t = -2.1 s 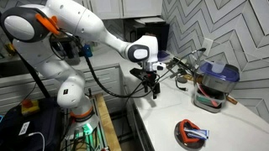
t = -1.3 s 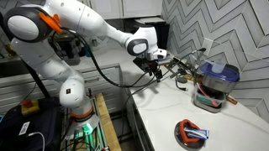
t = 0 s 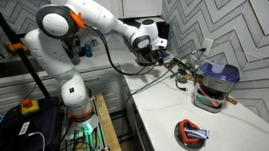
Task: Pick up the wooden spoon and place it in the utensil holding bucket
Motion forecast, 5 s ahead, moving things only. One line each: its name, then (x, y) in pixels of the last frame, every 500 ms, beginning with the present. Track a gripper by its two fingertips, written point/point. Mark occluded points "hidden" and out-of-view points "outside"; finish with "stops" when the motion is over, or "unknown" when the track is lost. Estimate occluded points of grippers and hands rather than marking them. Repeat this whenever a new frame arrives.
gripper: (161, 66)/(155, 60) (166, 62)/(161, 56) (171, 64)/(166, 58) (170, 64)/(164, 60) (169, 66)/(164, 62) (171, 67)/(166, 63) (171, 67)/(167, 65) (169, 66)/(167, 66) (166, 61)/(165, 60) (163, 62)/(162, 61) (161, 63)/(160, 62)

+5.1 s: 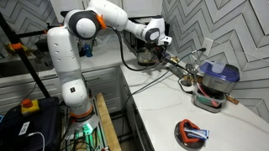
wooden spoon: (164, 62) (163, 60) (161, 53) (159, 44) (158, 37) (157, 26) (152, 13) (154, 14) (157, 13) (159, 14) (160, 16)
long black utensil: (181, 68) (181, 69) (180, 73) (179, 75) stops
gripper: (161, 63)/(160, 62) (161, 63)/(160, 61) (159, 52)/(157, 51) (156, 50)/(155, 49) (156, 44)/(154, 42) (154, 31)/(153, 30) (150, 17)/(148, 16) (154, 20)/(152, 19) (155, 18)/(153, 17) (159, 21)/(156, 20) (159, 22)/(157, 22)

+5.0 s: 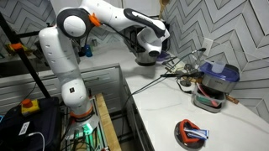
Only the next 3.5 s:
wooden spoon: (160, 16) (160, 22) (160, 28) (160, 33) (159, 39) (157, 43) (157, 44) hidden
gripper: (159, 22)/(157, 22) (158, 29)/(155, 28) (159, 33)/(157, 32) (159, 38)/(157, 38) (158, 43)/(156, 43) (156, 47)/(154, 47) (158, 47)/(153, 45) (163, 37)/(153, 35)

